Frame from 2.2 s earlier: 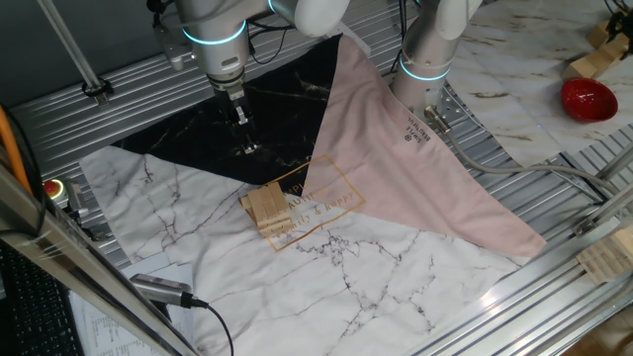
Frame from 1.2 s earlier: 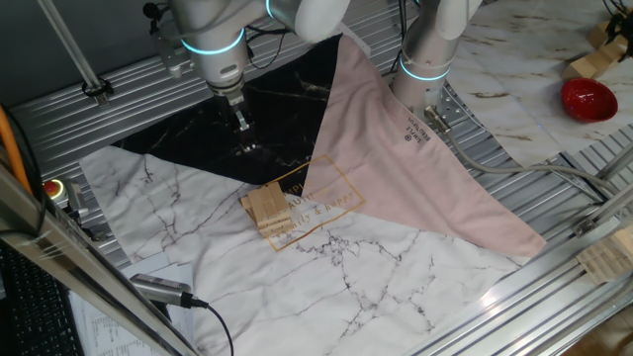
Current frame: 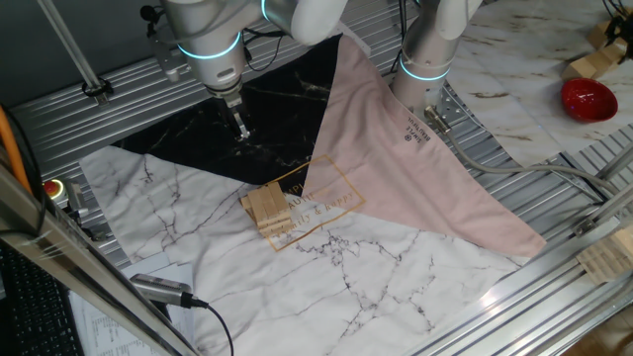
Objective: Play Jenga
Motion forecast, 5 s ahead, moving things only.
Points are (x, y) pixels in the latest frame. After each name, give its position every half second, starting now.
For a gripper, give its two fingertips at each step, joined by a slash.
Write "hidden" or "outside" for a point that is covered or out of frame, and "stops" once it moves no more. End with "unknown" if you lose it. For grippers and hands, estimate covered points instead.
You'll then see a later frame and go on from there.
gripper: (241, 136)/(241, 136) (242, 136)/(242, 136) (242, 136)/(242, 136) (240, 141)/(240, 141) (239, 153)/(239, 153) (234, 167)/(234, 167) (230, 170)/(230, 170) (225, 179)/(225, 179) (220, 182)/(220, 182) (221, 186)/(221, 186) (218, 198)/(218, 198)

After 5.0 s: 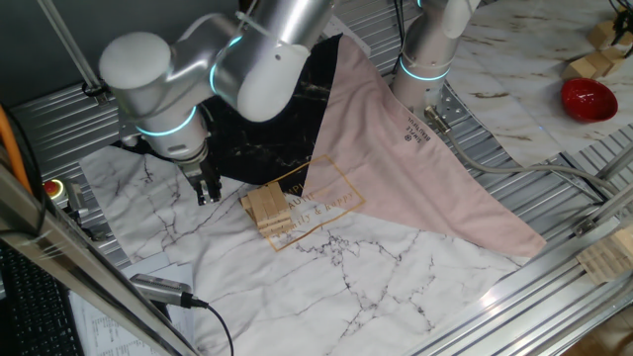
gripper: (218, 197)/(218, 197) (220, 203)/(220, 203) (223, 204)/(223, 204) (220, 205)/(220, 205) (221, 205)/(221, 205) (221, 203)/(221, 203) (221, 204)/(221, 204) (221, 204)/(221, 204) (225, 206)/(225, 206) (233, 208)/(233, 208) (235, 205)/(235, 205)

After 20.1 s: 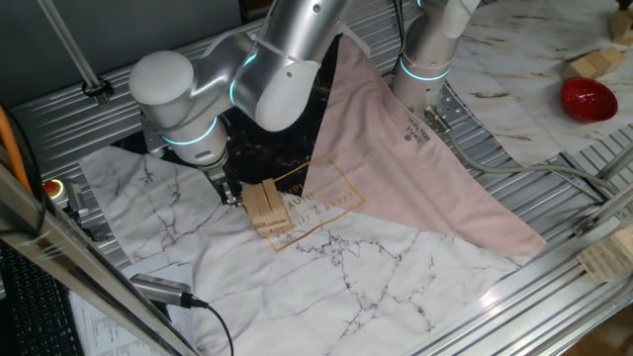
wooden Jenga block: (255, 191) (254, 191) (253, 192) (253, 190) (255, 187) (255, 183) (254, 180) (255, 177) (258, 167) (261, 157) (263, 149)
gripper: (239, 200)/(236, 193) (237, 202)/(234, 195) (237, 201)/(235, 194) (238, 199)/(236, 192) (239, 197)/(237, 189) (239, 196)/(236, 189) (239, 190)/(236, 183) (238, 189)/(236, 182) (238, 183)/(236, 177) (243, 169)/(239, 162) (250, 159)/(246, 153)

